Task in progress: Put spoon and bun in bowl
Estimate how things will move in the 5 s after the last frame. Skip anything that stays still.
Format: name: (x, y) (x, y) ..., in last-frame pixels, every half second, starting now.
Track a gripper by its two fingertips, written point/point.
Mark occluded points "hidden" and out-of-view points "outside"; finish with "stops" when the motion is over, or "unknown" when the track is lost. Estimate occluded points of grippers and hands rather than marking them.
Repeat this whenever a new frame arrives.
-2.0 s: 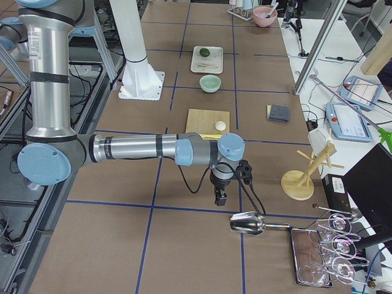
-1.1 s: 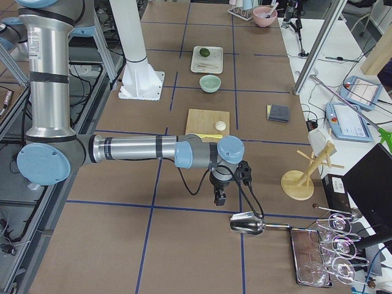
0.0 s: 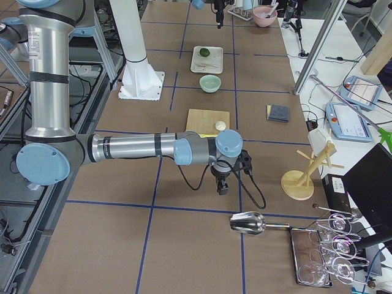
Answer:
white spoon: (210, 66) (210, 66) (210, 66) (210, 66) (210, 66) (213, 69) (217, 73) (220, 77) hidden hidden hidden
left gripper (near arm): (223, 195)/(221, 192) (223, 194)/(221, 191) (222, 193)/(221, 190) (222, 193)/(221, 190) (222, 193)/(221, 190) (221, 184)/(220, 181) (220, 170)/(219, 167) (219, 158)/(219, 155) (221, 147)/(220, 143) (222, 136)/(221, 131) (223, 128)/(222, 123)
right gripper (far arm): (219, 29)/(220, 26) (215, 46)/(215, 43) (210, 63)/(211, 60) (209, 68)/(209, 65) (209, 67)/(209, 65) (212, 70)/(212, 68) (216, 74)/(216, 72) (219, 76)/(219, 74) (223, 68)/(222, 66) (226, 60)/(226, 57) (229, 54)/(228, 51)

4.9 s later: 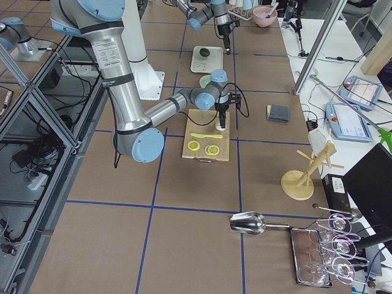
white round bun: (221, 126) (221, 126) (221, 126) (221, 126) (221, 120) (222, 113) (219, 104) (211, 86) (207, 80) (207, 83) hidden
left gripper (near arm): (223, 128)/(222, 123) (223, 129)/(222, 124) (222, 131)/(221, 125) (222, 131)/(221, 125) (221, 124)/(220, 118) (220, 117)/(220, 112) (217, 107)/(217, 102) (210, 88)/(210, 83) (207, 81)/(207, 77) (208, 84)/(208, 79) (215, 98)/(215, 93)
right gripper (far arm): (229, 55)/(228, 51) (229, 54)/(228, 51) (229, 54)/(228, 51) (228, 53)/(228, 50) (228, 51)/(227, 48) (227, 50)/(226, 47) (227, 46)/(226, 43) (227, 37)/(226, 34) (227, 34)/(226, 31) (227, 35)/(227, 33) (226, 28)/(226, 25)

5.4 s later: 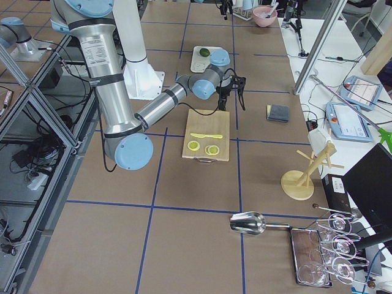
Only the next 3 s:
left gripper (near arm): (222, 111)/(222, 107) (215, 150)/(214, 146) (207, 189)/(206, 184) (206, 191)/(206, 187) (206, 193)/(205, 189) (205, 195)/(205, 190) (208, 199)/(207, 195)

